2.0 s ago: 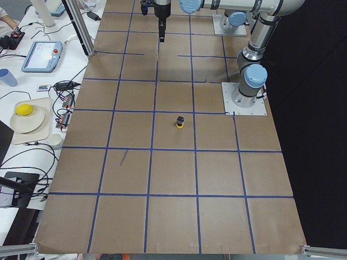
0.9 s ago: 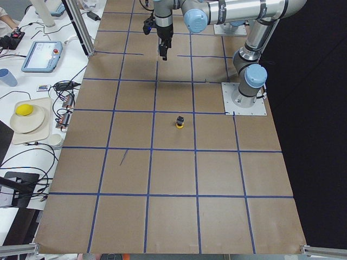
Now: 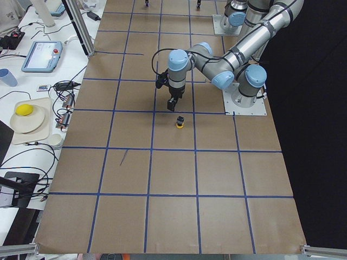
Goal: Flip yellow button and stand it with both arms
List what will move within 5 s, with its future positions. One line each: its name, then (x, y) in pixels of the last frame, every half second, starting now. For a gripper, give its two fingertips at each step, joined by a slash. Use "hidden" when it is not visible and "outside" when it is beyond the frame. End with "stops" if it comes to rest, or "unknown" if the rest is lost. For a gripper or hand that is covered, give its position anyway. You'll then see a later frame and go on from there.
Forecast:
robot's left gripper: (173, 110)/(180, 98) (175, 118)/(181, 107) (179, 123)/(185, 111) (180, 127)/(184, 115) (179, 125)/(183, 115) (179, 124)/(183, 117) (178, 120)/(180, 115) (174, 90)/(176, 86) (171, 50)/(172, 44) (172, 16)/(172, 10) outside

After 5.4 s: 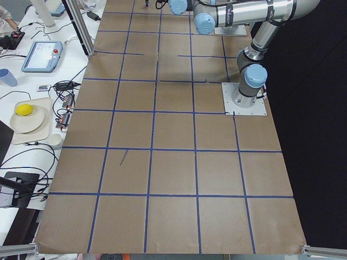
robot's left gripper: outside outside outside outside outside outside outside outside outside (170, 9)/outside (167, 28)/(165, 13)

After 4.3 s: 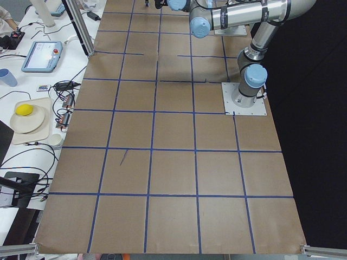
robot's left gripper: (171, 2)/outside (168, 20)/(166, 3) (166, 35)/(163, 21) (166, 36)/(164, 25) (169, 38)/(168, 28) (170, 37)/(168, 26) stops
robot's right gripper: outside outside outside outside outside outside outside outside (163, 0)/outside stops

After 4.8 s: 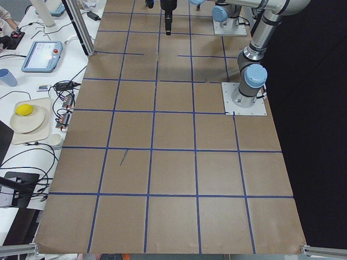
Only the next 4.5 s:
robot's right gripper: (164, 2)/outside (166, 3)/outside (167, 4)/outside outside outside outside outside outside outside outside

